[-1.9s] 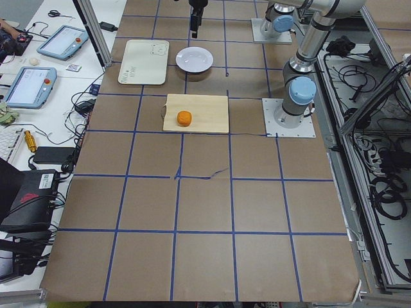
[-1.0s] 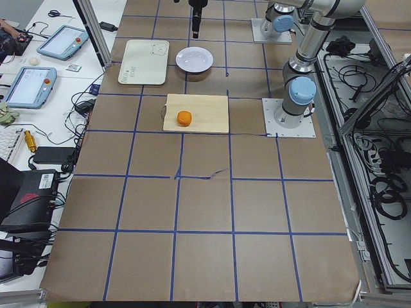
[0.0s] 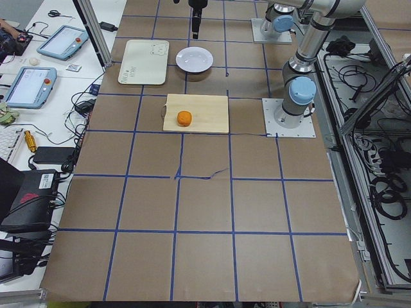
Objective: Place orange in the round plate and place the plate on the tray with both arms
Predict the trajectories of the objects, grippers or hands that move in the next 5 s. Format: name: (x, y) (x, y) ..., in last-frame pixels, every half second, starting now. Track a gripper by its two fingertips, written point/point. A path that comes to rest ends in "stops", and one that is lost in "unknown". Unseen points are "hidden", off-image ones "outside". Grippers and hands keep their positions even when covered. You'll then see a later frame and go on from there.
orange: (184, 118) (184, 118) (184, 118) (184, 117) (183, 111) (181, 105) (182, 96) (188, 79) (195, 61) (197, 56) (197, 55)
right gripper: (195, 37)/(195, 35) (193, 46)/(193, 43) (188, 81)/(187, 75) (184, 106)/(182, 100) (182, 106)/(181, 98) (180, 105)/(180, 97) (180, 101)/(181, 92) (189, 82)/(186, 74) (199, 64)/(192, 57) (200, 52)/(191, 45) (198, 43)/(189, 35)

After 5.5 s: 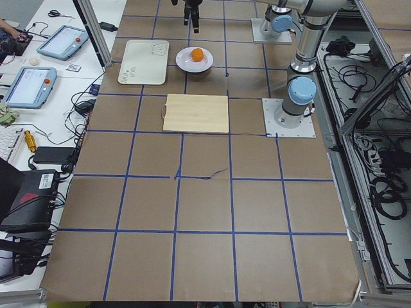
orange: (197, 55) (197, 55) (197, 55) (197, 56) (197, 57) (196, 58) (195, 58) (193, 58) (191, 58) (184, 56) (170, 55)
round white plate: (195, 60) (195, 60) (195, 60) (195, 60) (195, 60) (195, 60) (194, 60) (192, 59) (189, 59) (183, 54) (173, 50)
right gripper: (196, 33)/(186, 24) (196, 37)/(191, 31) (197, 40)/(196, 37) stops
left gripper: outside outside (196, 48)/(196, 43) (196, 49)/(196, 46) (197, 50)/(197, 47) (197, 50)/(197, 48) (197, 51)/(197, 48) (194, 50)/(194, 47) (191, 50)/(192, 46) (186, 46)/(187, 43) (176, 44)/(177, 41)

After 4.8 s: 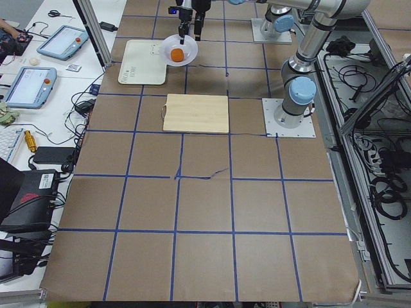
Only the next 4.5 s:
orange: (177, 55) (157, 53) (138, 51) (139, 53) stops
round white plate: (179, 50) (161, 50) (145, 50) (146, 53) (147, 56) stops
left gripper: (182, 44)/(182, 40) (165, 44)/(166, 41) (150, 44)/(152, 41) (149, 43)/(153, 40) (148, 42)/(154, 39) (154, 28)/(160, 24) (162, 11)/(168, 4) outside outside outside

